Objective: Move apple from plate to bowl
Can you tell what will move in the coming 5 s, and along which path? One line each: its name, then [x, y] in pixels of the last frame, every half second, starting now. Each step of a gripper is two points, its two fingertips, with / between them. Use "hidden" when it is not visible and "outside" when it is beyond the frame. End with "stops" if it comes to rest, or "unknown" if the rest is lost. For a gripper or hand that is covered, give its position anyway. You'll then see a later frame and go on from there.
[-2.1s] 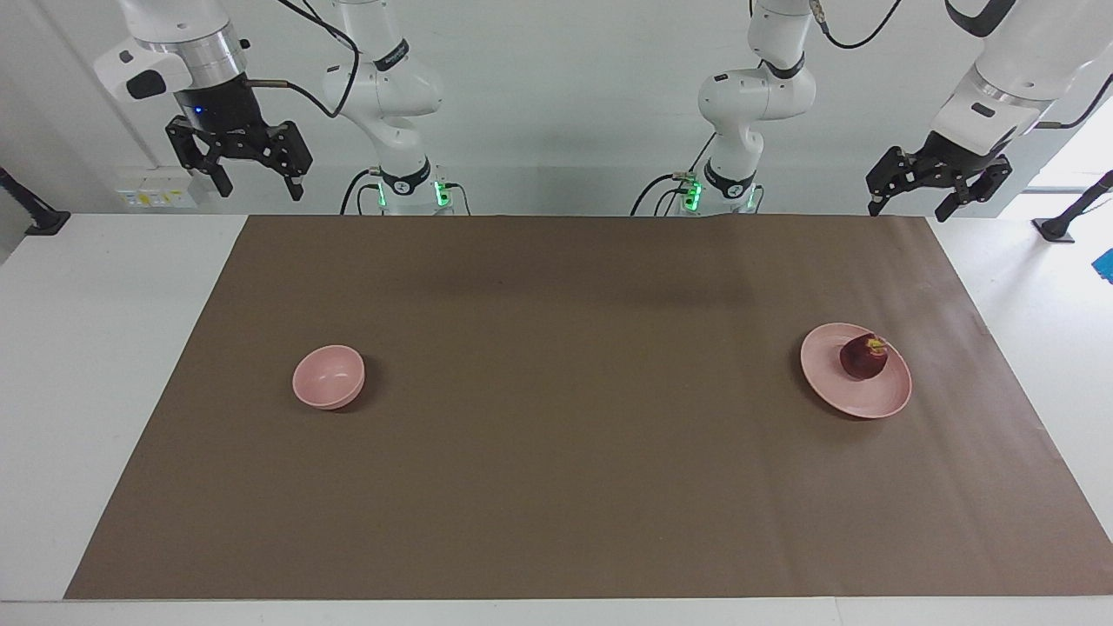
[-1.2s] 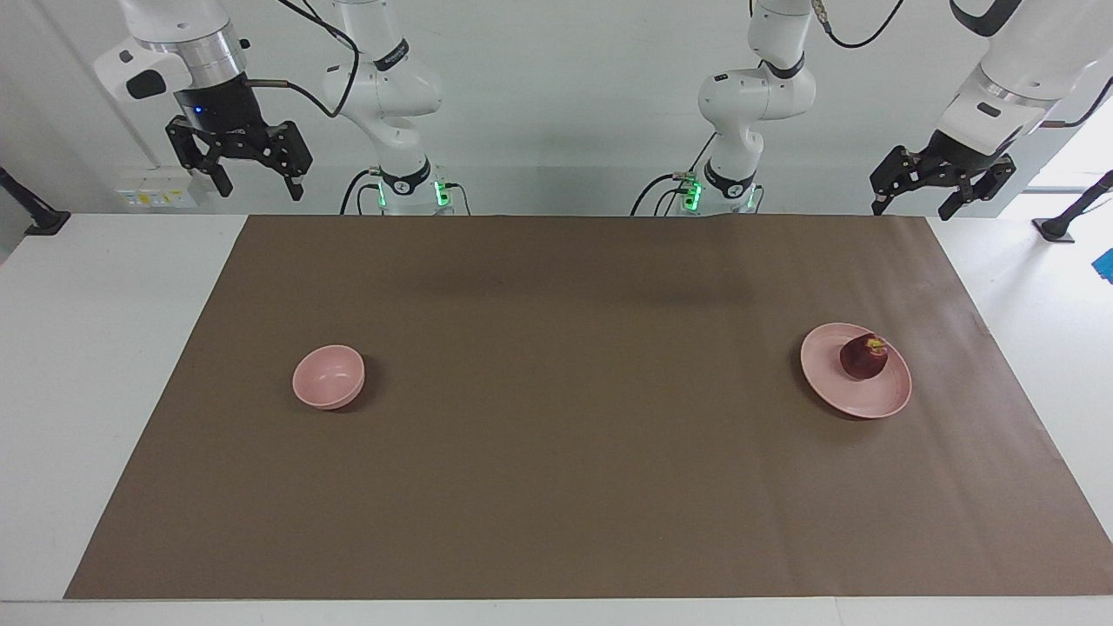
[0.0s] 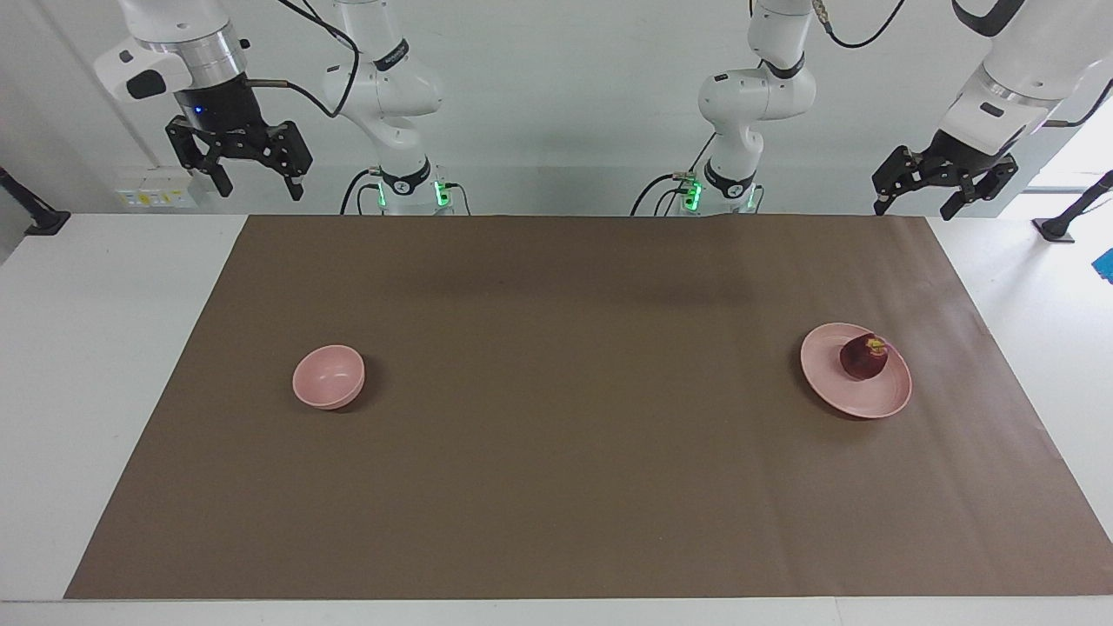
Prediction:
robot's left gripper: [881, 211]/[944, 215] [881, 211]/[944, 215] [881, 211]/[944, 215] [871, 217]/[932, 221] [853, 268]/[910, 272] [875, 286]/[930, 286] [859, 324]/[910, 326] [848, 355]/[896, 358] [843, 358]/[890, 362] [843, 359]/[881, 362] [848, 342]/[885, 344]

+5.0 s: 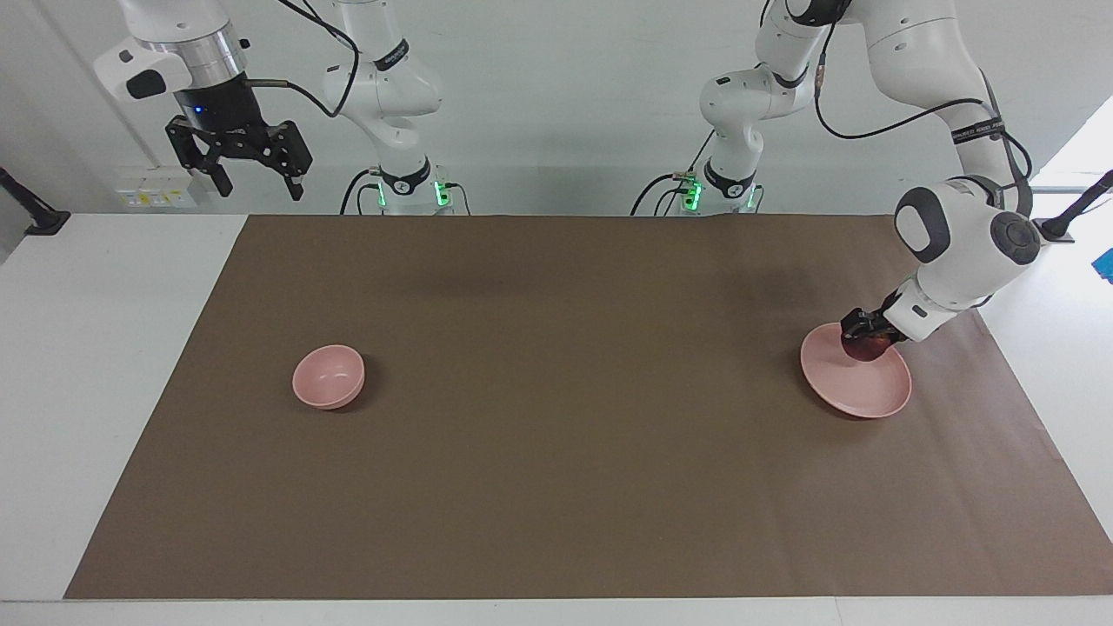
red apple: [866, 339] [853, 331] [828, 320] [764, 299] [697, 266] [630, 220] [547, 194] [484, 189] [462, 188] [446, 188] [441, 188]
robot's left gripper: [847, 342]/[884, 345] [851, 338]/[888, 337] [812, 329]/[847, 322] [749, 310]/[773, 293] [684, 284]/[705, 262] [618, 230]/[638, 208] [537, 211]/[553, 183] [472, 206]/[486, 176] [446, 204]/[459, 173] [433, 204]/[444, 173] [430, 204]/[439, 173]
robot's right gripper: [230, 192]/[296, 196] [230, 192]/[296, 196] [240, 185]/[305, 189] [252, 184]/[315, 185] [333, 239]/[383, 221] [401, 266]/[429, 235] [429, 258]/[442, 223] [445, 232]/[453, 199] [439, 223]/[443, 191] [444, 215]/[449, 183] [447, 213]/[451, 188]

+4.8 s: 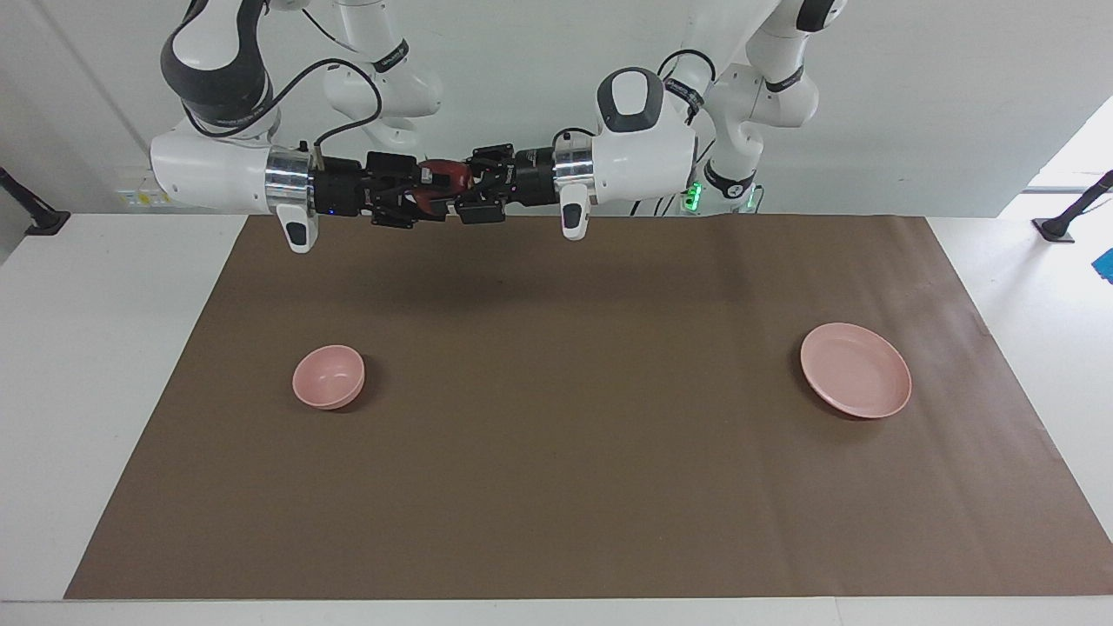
red apple: [442, 188] [440, 188] [439, 192] [410, 216] [357, 254] [332, 305] [314, 346] [323, 362] [327, 370] stops
robot's left gripper: [431, 204]/[440, 173] [430, 205]/[439, 173] [431, 208]/[441, 170] [470, 246]/[476, 208] [530, 294]/[540, 262] [633, 330]/[646, 294] [730, 355]/[732, 313] [773, 352]/[773, 309] [778, 352]/[779, 309] [774, 348]/[777, 305] [798, 341]/[811, 301]
robot's right gripper: [447, 214]/[451, 185] [447, 214]/[451, 189] [447, 216]/[453, 191] [413, 238]/[429, 216] [340, 276]/[371, 257] [308, 323]/[351, 306] [293, 368]/[337, 353] [304, 385]/[345, 369] stops

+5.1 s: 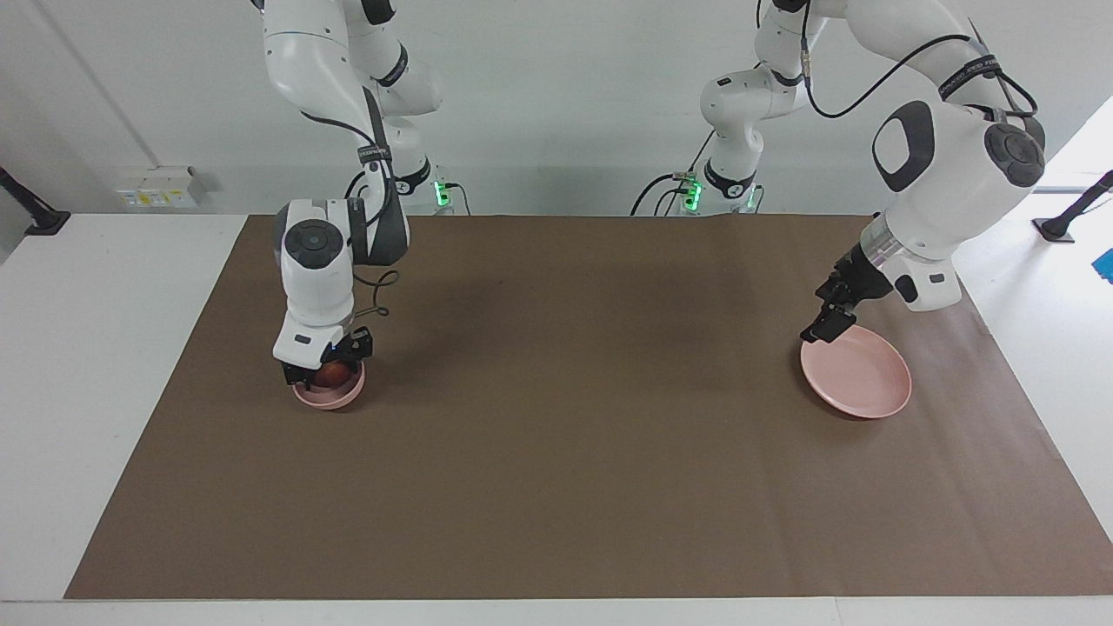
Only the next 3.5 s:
robot's left gripper: [807, 339]/[820, 299] [833, 323]/[848, 285] [839, 287]/[879, 265] [833, 261]/[888, 255] [834, 249]/[892, 246] [830, 238]/[888, 236] [829, 227]/[888, 226] [836, 227]/[897, 229]
robot's right gripper: [308, 385]/[350, 370] [302, 385]/[352, 368] [287, 357]/[344, 348] [271, 297]/[332, 299] [234, 208]/[298, 213] [229, 193]/[293, 197] [242, 193]/[306, 196] [240, 194]/[304, 196]

